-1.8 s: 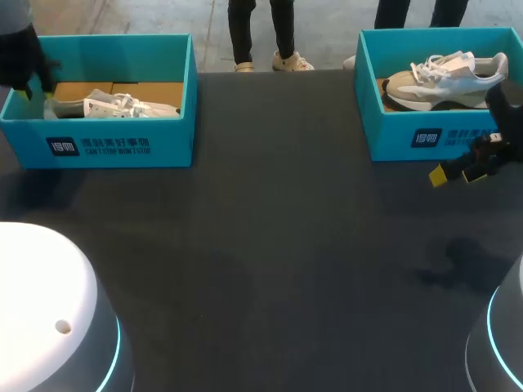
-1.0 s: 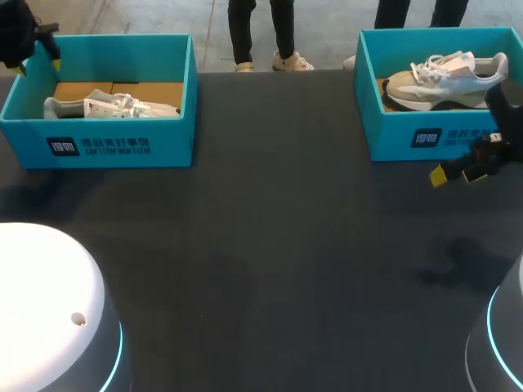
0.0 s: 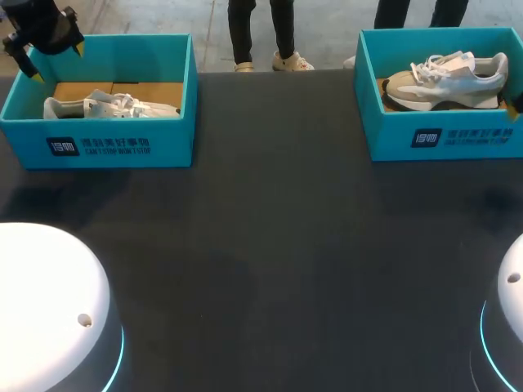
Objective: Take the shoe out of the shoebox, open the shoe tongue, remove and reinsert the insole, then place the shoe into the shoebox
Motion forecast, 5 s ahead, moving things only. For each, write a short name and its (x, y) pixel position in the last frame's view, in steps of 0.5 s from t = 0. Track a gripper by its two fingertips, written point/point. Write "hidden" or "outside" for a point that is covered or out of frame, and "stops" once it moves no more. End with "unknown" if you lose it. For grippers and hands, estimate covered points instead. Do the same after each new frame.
robot's left gripper: (75, 54)/(42, 78) (75, 54)/(42, 78) (78, 60)/(45, 84) (81, 65)/(52, 92) (85, 75)/(55, 101) (97, 98)/(68, 124) (111, 115)/(80, 139) stops
robot's right gripper: (512, 117)/outside outside outside outside (521, 65)/outside (516, 53)/outside (516, 45)/outside (515, 45)/outside (504, 48)/outside (501, 53)/(519, 52) (497, 58)/(514, 57)

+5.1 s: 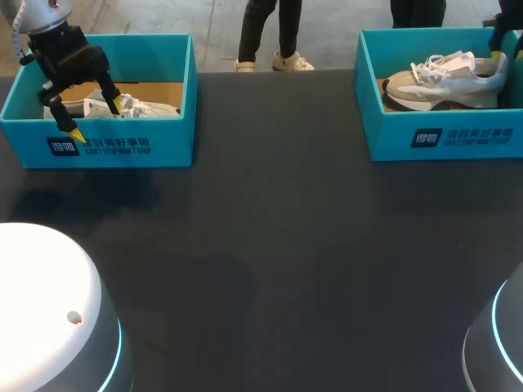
white and beige sneaker: (446, 83) (446, 83) (446, 83) (446, 83) (446, 83) (446, 86) (451, 76) (457, 63) (462, 48) (466, 33) (469, 25)
robot's right gripper: (496, 58)/(513, 57) (497, 64)/(513, 63) (494, 71)/(510, 70) (492, 75)/(508, 74) (492, 77)/(508, 76) (498, 77)/(504, 77) (504, 75)/(509, 75) (512, 57)/(517, 56) (521, 38)/outside outside outside

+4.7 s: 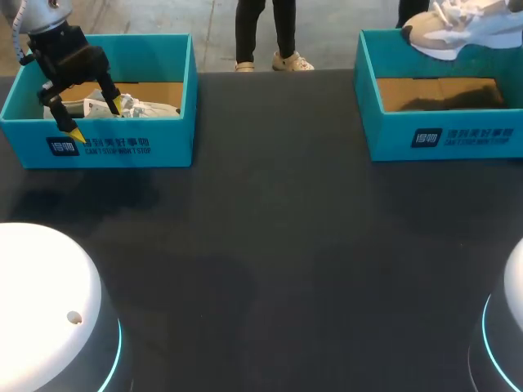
white and beige sneaker: (468, 26) (469, 24) (466, 25) (447, 35) (429, 45) (411, 59) (393, 80) (365, 99) (333, 118) (311, 137) (303, 146)
robot's right gripper: outside outside outside outside (492, 14)/(497, 13) (478, 31)/(483, 30) (463, 51)/(468, 49) (434, 67)/(439, 65) (401, 82)/(406, 80) (383, 106)/(388, 105) (380, 113)/(385, 111)

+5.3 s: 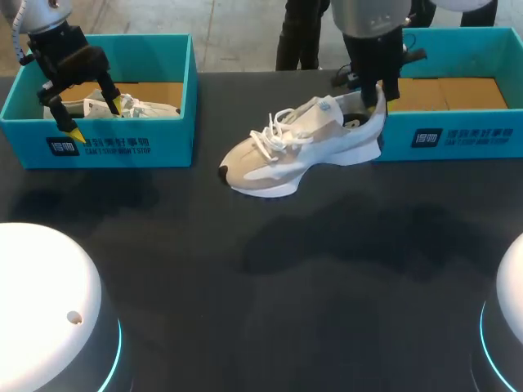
white and beige sneaker: (303, 145) (302, 146) (286, 178) (273, 204) (268, 226) (266, 244) stops
robot's right gripper: (380, 112)/(385, 111) (379, 114)/(384, 112) (361, 144)/(367, 143) (347, 169)/(352, 168) (337, 194)/(342, 193) (335, 212)/(340, 211) (336, 217)/(340, 216) (316, 214)/(343, 206) (313, 205)/(350, 181) (328, 207)/(351, 173) (341, 210)/(347, 173)

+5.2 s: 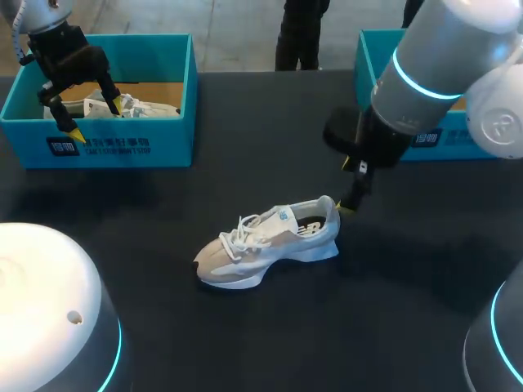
robot's right gripper: (342, 209)/(348, 173) (344, 206)/(349, 168) (367, 217)/(368, 177) (381, 226)/(378, 186) (389, 238)/(385, 199) (393, 239)/(391, 200) (391, 239)/(390, 201) (391, 239)/(390, 200) (382, 237)/(380, 199) (365, 232)/(359, 196) (356, 227)/(347, 193)

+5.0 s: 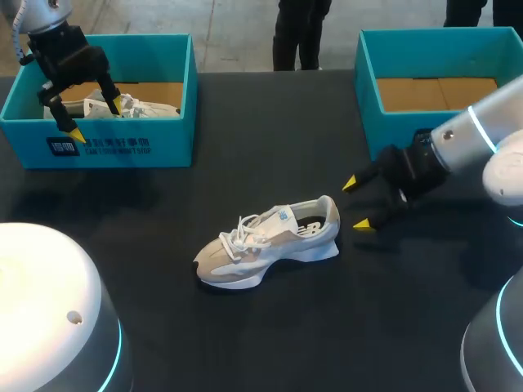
white and beige sneaker: (268, 243) (268, 243) (268, 243) (268, 243) (268, 243) (267, 243) (266, 241) (277, 239) (287, 237) stops
robot's right gripper: (356, 227)/(347, 193) (345, 233)/(334, 201) (337, 241)/(325, 210) (330, 242)/(318, 212) (324, 246)/(313, 215) (319, 249)/(309, 218) (316, 249)/(308, 219) (323, 248)/(321, 218) (334, 252)/(335, 222) stops

